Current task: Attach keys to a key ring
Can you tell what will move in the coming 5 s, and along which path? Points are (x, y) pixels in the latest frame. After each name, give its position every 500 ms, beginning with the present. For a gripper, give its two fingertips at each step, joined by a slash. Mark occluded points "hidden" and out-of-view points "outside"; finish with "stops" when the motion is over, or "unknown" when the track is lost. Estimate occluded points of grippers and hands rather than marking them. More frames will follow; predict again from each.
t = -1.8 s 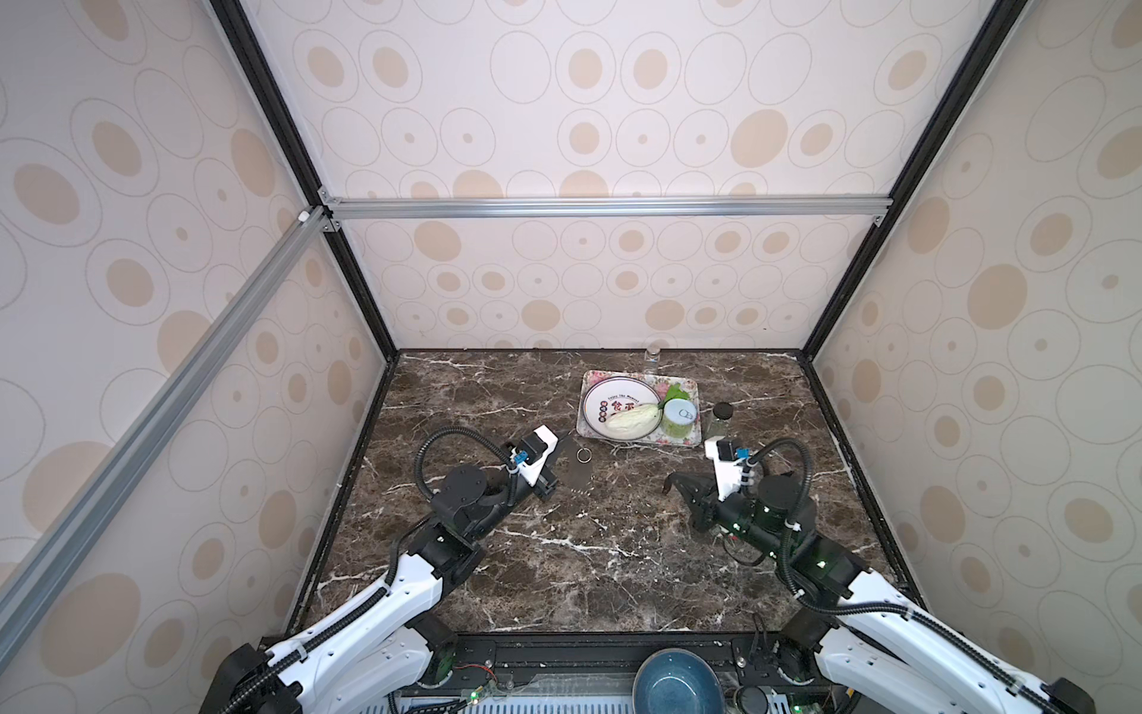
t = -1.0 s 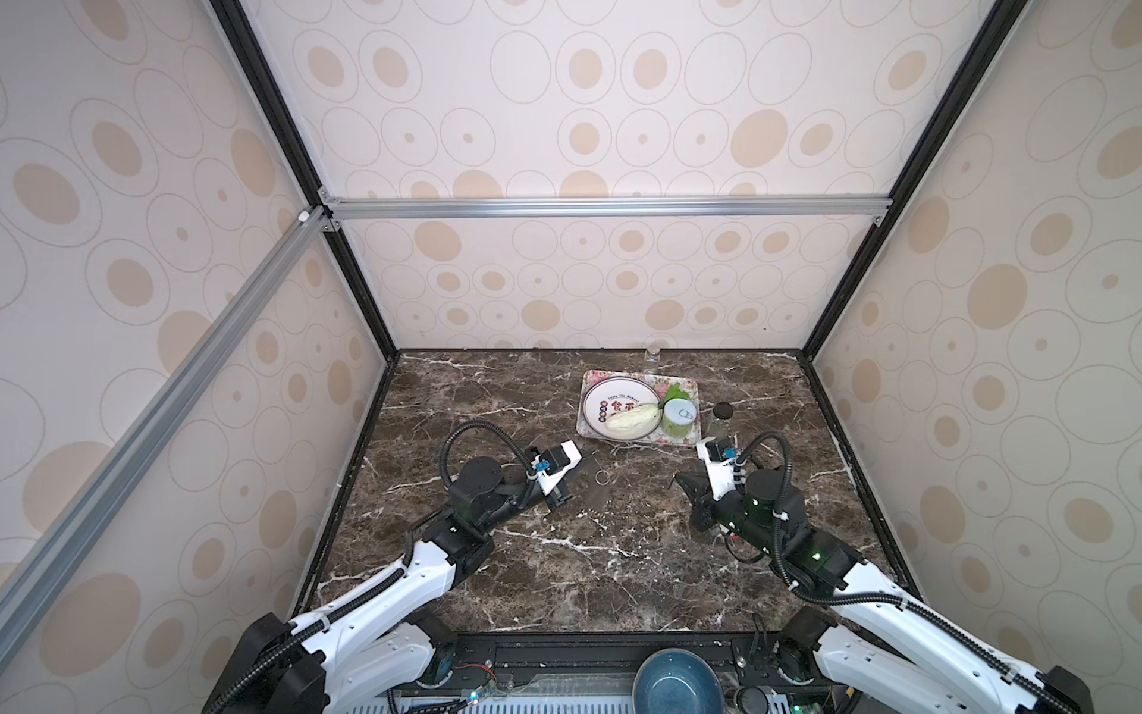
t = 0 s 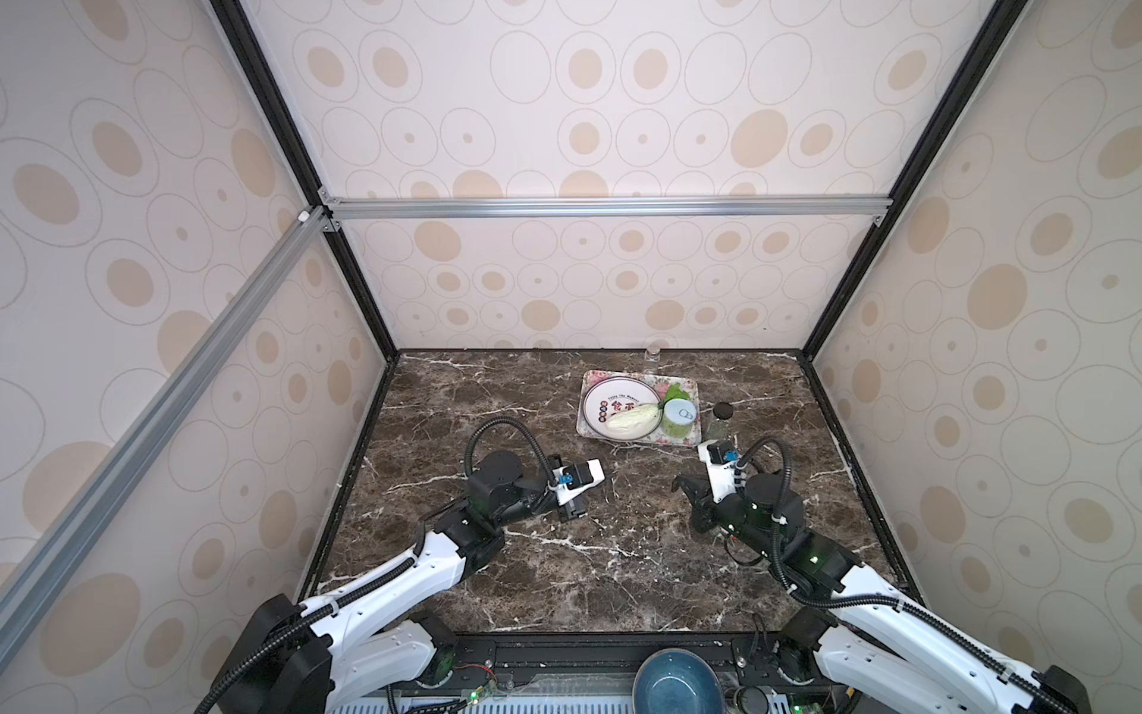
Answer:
grey metal plate with key rings: (598, 496) (602, 499) (607, 501) (608, 503) (613, 506) (617, 508) (620, 510) stops
robot's left gripper: (615, 475)/(615, 475) (619, 478)/(619, 478) (623, 480)/(623, 480) (624, 483)/(624, 483) (627, 488)/(627, 488) (630, 491)/(631, 491) (633, 494)/(633, 495) stops
robot's right gripper: (678, 477)/(678, 477) (664, 486)/(664, 486) (667, 486)/(667, 486) (659, 493)/(659, 493) (648, 504)/(648, 504) (653, 498)/(653, 498) (652, 499)/(652, 499) stops

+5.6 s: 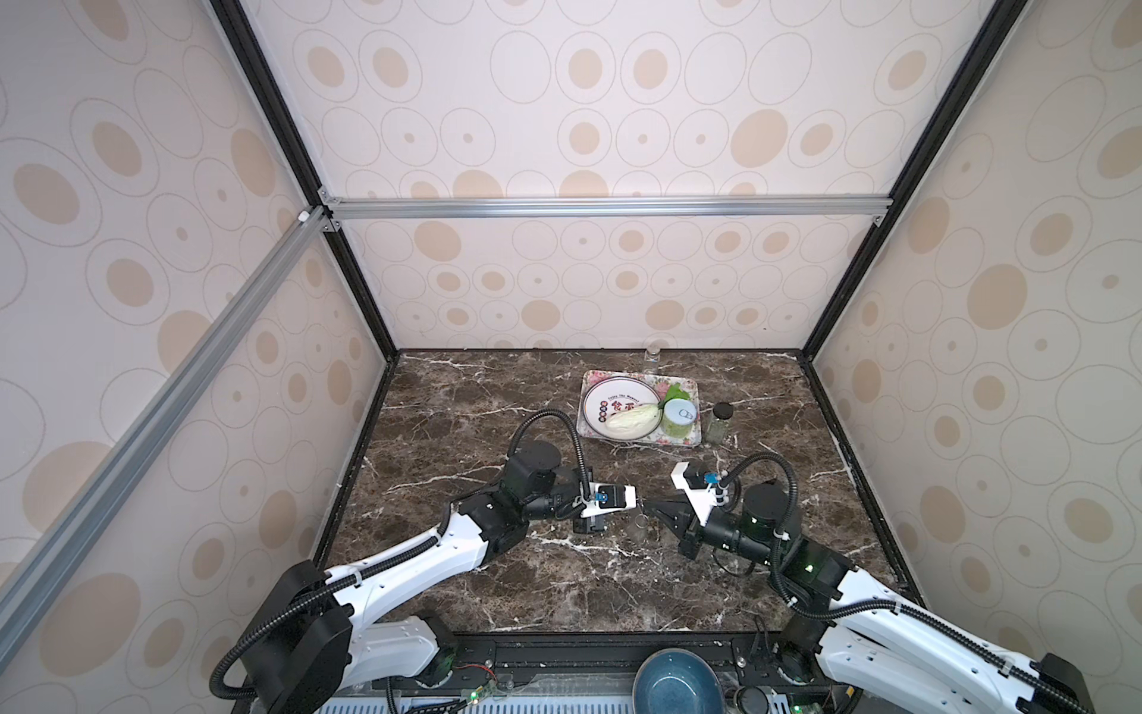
grey metal plate with key rings: (625, 516) (622, 518) (622, 511) (621, 495) (612, 455) (613, 459) (609, 462) (610, 461) (618, 480) (623, 496) (626, 504)
robot's left gripper: (638, 501)/(638, 502) (636, 503)/(636, 504) (636, 502)/(636, 503) (637, 478)/(638, 479) (620, 435)/(620, 435) (618, 432)/(618, 433) (612, 433)/(613, 433) (616, 434)/(616, 434) (632, 464)/(632, 464) (642, 485)/(642, 485) (644, 491)/(644, 492)
robot's right gripper: (646, 502)/(646, 502) (646, 501)/(646, 501) (646, 500)/(646, 500) (648, 502)/(656, 490) (658, 497)/(674, 480) (656, 498)/(672, 481) (655, 499)/(671, 481) (644, 498)/(663, 478) (657, 485)/(670, 473) (658, 491)/(669, 478) (651, 503)/(662, 485)

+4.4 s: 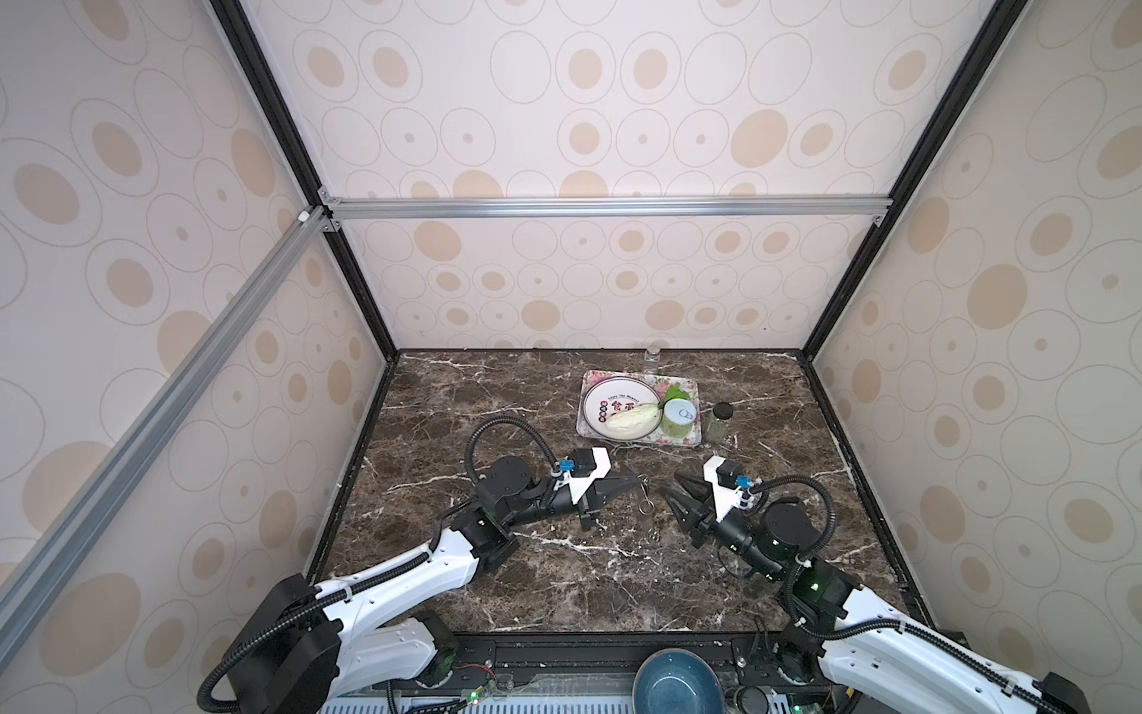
grey metal plate with key rings: (623, 494) (626, 503) (627, 506) (630, 510) (631, 515) (632, 518) (633, 516) (632, 516) (630, 511) (624, 496) (627, 484)
robot's left gripper: (640, 481)/(640, 481) (644, 491)/(644, 492) (644, 493)/(644, 494) (649, 503)/(649, 503) (649, 508)/(649, 509) (650, 510)/(650, 510) (651, 512)/(651, 512) (651, 509)/(651, 509) (651, 505)/(651, 506) (643, 466)/(649, 489) (640, 449)/(649, 469)
robot's right gripper: (661, 487)/(673, 475) (652, 501)/(663, 484) (648, 512)/(659, 491) (649, 513)/(659, 493) (649, 515)/(658, 498) (650, 516)/(656, 500) (651, 517)/(656, 503) (652, 513)/(653, 508) (654, 509)/(654, 509) (672, 489)/(672, 489) (666, 486)/(666, 485)

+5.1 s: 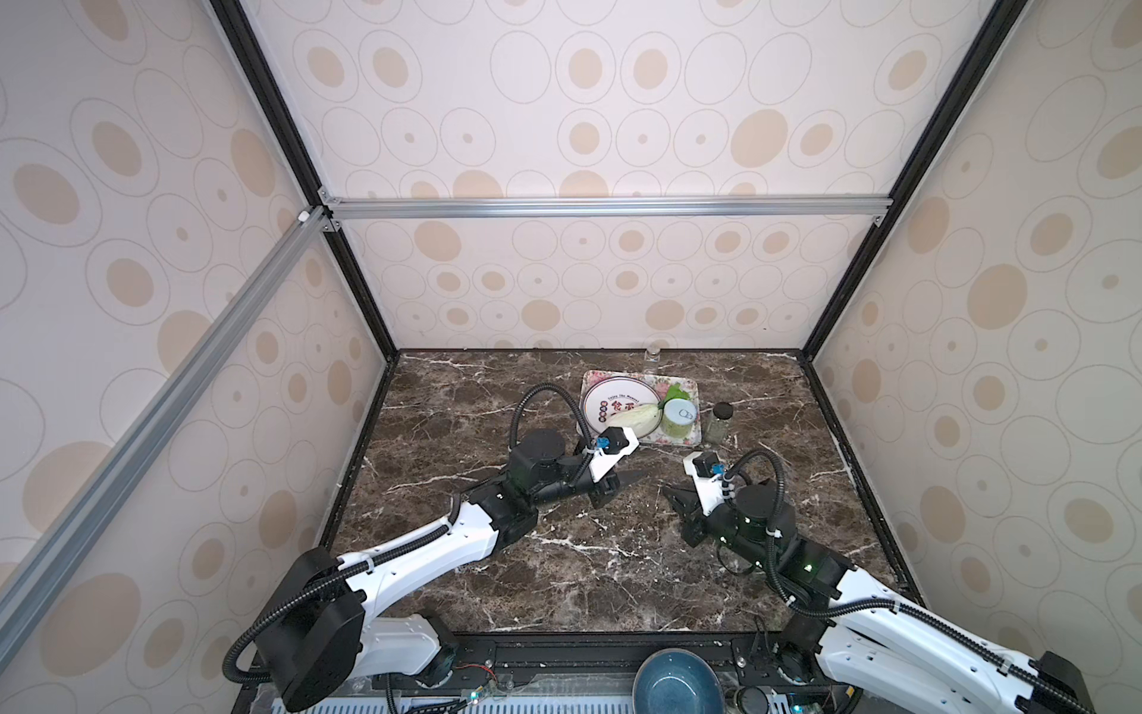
robot's left gripper: (640, 451)/(649, 471) (642, 463)/(649, 482) (654, 472)/(659, 488) (655, 478)/(659, 493) (655, 483)/(657, 491) (658, 491)/(658, 491) (650, 491)/(650, 491) (649, 488)/(649, 488) (649, 479)/(652, 491) (647, 475)/(651, 493) (651, 484)/(653, 496)

